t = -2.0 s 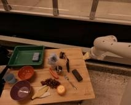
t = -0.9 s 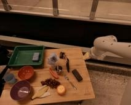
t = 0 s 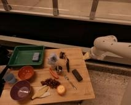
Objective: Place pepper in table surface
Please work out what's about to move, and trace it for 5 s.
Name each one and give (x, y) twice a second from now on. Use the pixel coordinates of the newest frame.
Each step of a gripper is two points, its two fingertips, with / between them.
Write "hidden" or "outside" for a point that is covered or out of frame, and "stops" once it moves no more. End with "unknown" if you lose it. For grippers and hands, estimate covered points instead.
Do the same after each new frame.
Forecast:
robot's right gripper: (84, 58)/(98, 57) (80, 60)/(93, 57) (66, 66)/(77, 58) (53, 73)/(63, 62) (44, 74)/(54, 62) (44, 74)/(54, 62) (41, 76)/(51, 65) (41, 77)/(51, 66) (40, 79)/(49, 68) (43, 78)/(52, 68) (46, 78)/(56, 69)

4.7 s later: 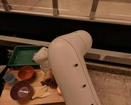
red pepper: (53, 74) (53, 74) (53, 74) (53, 74) (53, 74) (53, 76) (52, 78) (51, 77) (49, 75) (46, 72) (45, 74)
robot's right gripper: (45, 77)/(54, 68) (46, 78)/(56, 70) (44, 78)/(54, 70) (43, 79)/(53, 70) (43, 79)/(52, 71) (46, 76)/(49, 74) (47, 76)/(48, 74) (46, 74)/(47, 73) (43, 70)/(45, 68) (40, 69)/(42, 67) (37, 72)/(40, 69)

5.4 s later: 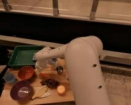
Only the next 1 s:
red pepper: (44, 75) (46, 76) (42, 77)
robot's right gripper: (36, 76)/(43, 68) (38, 76)/(46, 69) (38, 76)/(45, 69)

